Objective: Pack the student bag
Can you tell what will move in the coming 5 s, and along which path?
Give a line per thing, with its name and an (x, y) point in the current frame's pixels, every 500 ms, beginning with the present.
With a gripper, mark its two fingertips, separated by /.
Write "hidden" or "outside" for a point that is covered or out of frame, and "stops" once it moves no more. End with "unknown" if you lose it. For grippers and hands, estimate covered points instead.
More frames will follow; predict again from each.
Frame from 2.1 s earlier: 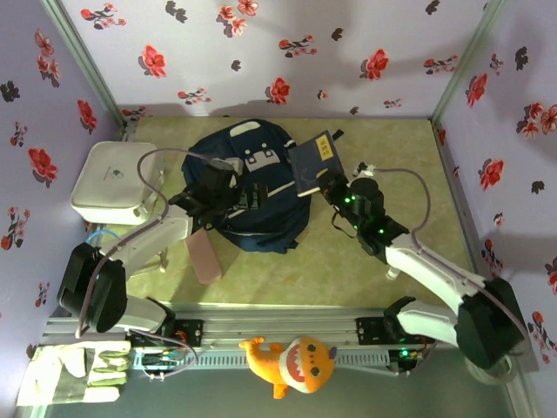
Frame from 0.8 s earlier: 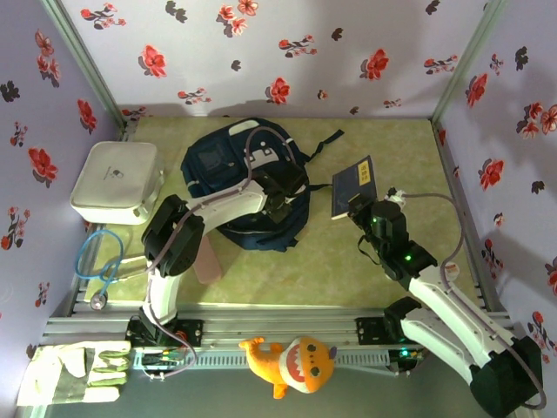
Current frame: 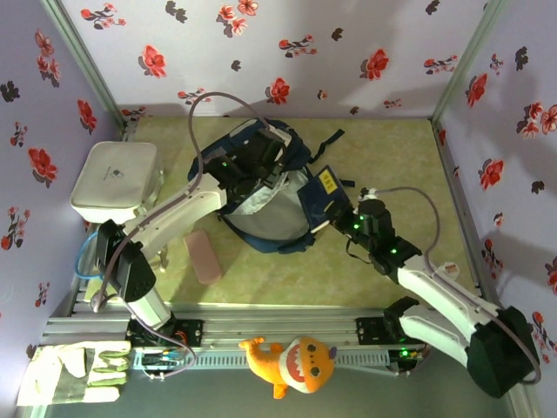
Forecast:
navy blue backpack: (257, 185) (260, 185) (261, 185) (262, 185) (263, 185) (270, 183) (269, 183) (269, 183) (269, 183) (268, 183) (264, 177)
dark blue book with yellow label: (323, 199) (292, 193) hidden hidden hidden hidden hidden hidden hidden hidden hidden
robot's left gripper: (269, 160)/(270, 160) (272, 159)/(273, 159) (273, 158)/(274, 158) (272, 156)/(273, 156) (273, 157)/(274, 158) (292, 164)/(307, 167) (225, 183)/(246, 177) (213, 212)/(223, 202) (216, 212)/(223, 204) (221, 205)/(221, 205) (221, 198)/(221, 198)
robot's right gripper: (329, 206)/(330, 208) (296, 196)/(297, 197) (284, 182)/(286, 184) (269, 173)/(274, 179) (294, 186)/(303, 199) (333, 193)/(344, 209) (330, 202)/(345, 216) (317, 205)/(333, 218) (316, 207)/(332, 221) (316, 212)/(328, 222) (319, 202)/(330, 211)

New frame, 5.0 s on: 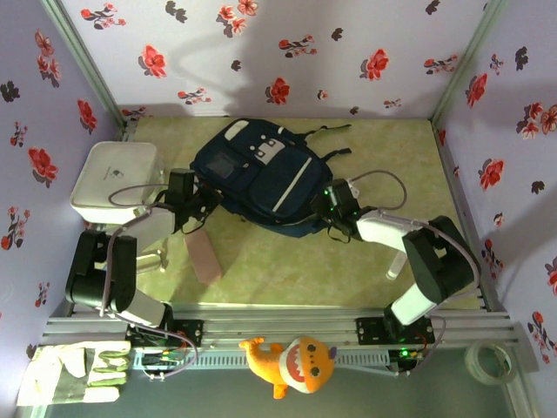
navy blue backpack: (264, 177) (266, 174) (275, 171) stops
robot's left gripper: (221, 198)/(221, 198) (230, 196)/(230, 196) (241, 191)/(241, 191) stops
robot's right gripper: (318, 203)/(329, 211) (326, 193)/(341, 201) (278, 214)/(290, 215) (263, 219)/(270, 219) (267, 211)/(273, 211) (266, 210)/(273, 210) (272, 212)/(276, 212) (282, 219)/(288, 219) (270, 217)/(277, 217) (272, 212)/(275, 212) (290, 217)/(290, 217)

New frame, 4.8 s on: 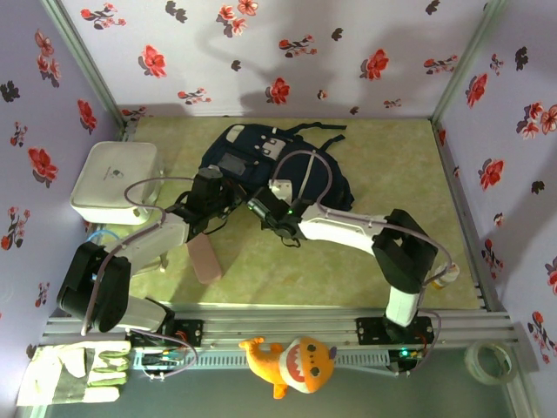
navy blue backpack: (275, 171) (275, 171) (275, 171) (273, 173) (273, 173) (274, 172) (275, 171) (264, 171) stops
robot's left gripper: (243, 192)/(243, 192) (241, 192)/(241, 192) (239, 193)/(239, 193) (236, 193)/(236, 193) (230, 195)/(230, 195) (230, 196)/(230, 196) (232, 195)/(232, 195) (205, 196)/(216, 188) (215, 213)/(225, 201) (231, 211)/(235, 204) (234, 209)/(235, 208)
robot's right gripper: (278, 212)/(279, 212) (300, 219)/(301, 220) (293, 218)/(297, 218) (311, 222)/(311, 222) (309, 223)/(312, 223) (309, 222)/(311, 222) (322, 220)/(322, 220) (268, 225)/(268, 225) (251, 220)/(252, 220) (252, 221)/(252, 221) (279, 221)/(280, 221)

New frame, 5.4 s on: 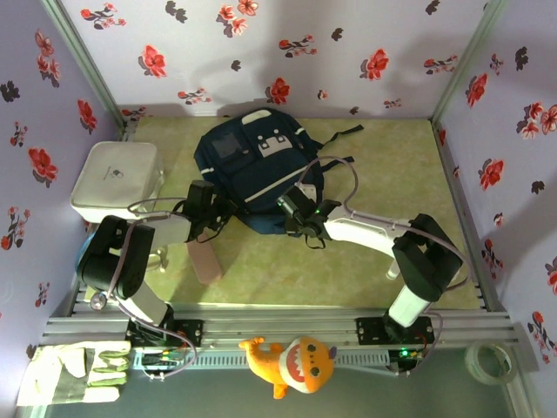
navy blue backpack: (260, 170) (260, 170) (268, 173) (278, 177) stops
robot's left gripper: (234, 209)/(234, 208) (233, 209)/(234, 208) (237, 207)/(237, 206) (235, 192)/(237, 191) (209, 197)/(221, 187) (218, 209)/(229, 201) (221, 205)/(223, 204) (221, 204)/(223, 203) (230, 189)/(247, 190) (263, 205)/(274, 210) (274, 209)/(281, 213)
robot's right gripper: (299, 219)/(300, 219) (297, 219)/(297, 219) (320, 216)/(321, 216) (285, 239)/(286, 239) (254, 223)/(255, 223) (251, 223)/(251, 223) (269, 225)/(269, 225) (295, 222)/(296, 222) stops

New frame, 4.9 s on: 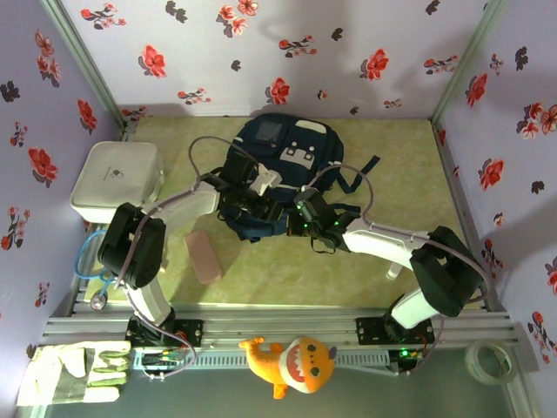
navy blue backpack: (279, 174) (279, 176) (278, 178) (278, 179) (279, 180) (281, 184) (281, 184) (280, 182) (279, 181) (272, 185) (269, 186)
robot's left gripper: (273, 208)/(281, 213) (279, 212)/(279, 212) (274, 210)/(274, 210) (274, 210)/(274, 210) (270, 209)/(274, 215) (273, 197)/(286, 213) (292, 202)/(302, 218) (292, 202)/(299, 213) (291, 204)/(292, 206) (271, 195)/(271, 196) (270, 197)/(270, 197)
robot's right gripper: (292, 220)/(293, 220) (298, 220)/(298, 220) (319, 208)/(320, 208) (329, 199)/(329, 199) (332, 194)/(342, 196) (343, 199)/(364, 207) (351, 201)/(373, 211) (352, 202)/(374, 213) (352, 202)/(374, 213) (326, 183)/(343, 190) (306, 164)/(316, 168)

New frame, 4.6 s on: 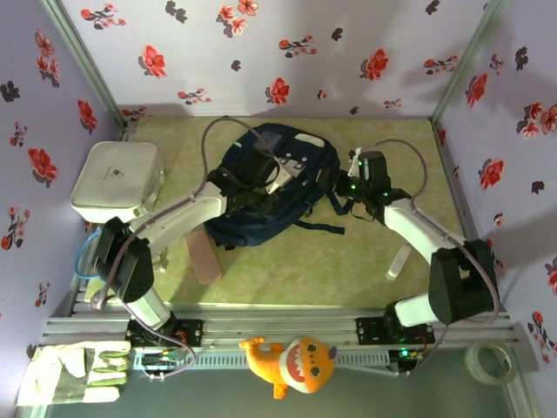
navy blue backpack: (270, 185) (269, 186) (269, 186) (267, 186) (267, 186) (267, 186) (267, 186) (269, 186) (273, 184) (278, 182) (282, 180)
robot's left gripper: (269, 196)/(270, 196) (270, 196)/(270, 197) (270, 196)/(270, 197) (269, 196)/(269, 197) (269, 197)/(269, 197) (269, 197)/(269, 197) (270, 197)/(270, 198) (270, 197)/(270, 198) (275, 196)/(275, 197) (290, 195)/(291, 195) (299, 192)/(299, 192)
robot's right gripper: (321, 177)/(336, 183) (305, 162)/(315, 167) (297, 169)/(308, 171) (297, 181)/(305, 182) (302, 181)/(313, 183) (300, 178)/(311, 180) (299, 189)/(307, 190) (302, 188)/(306, 188) (303, 192)/(304, 192) (295, 212)/(296, 211) (290, 214)/(291, 214)

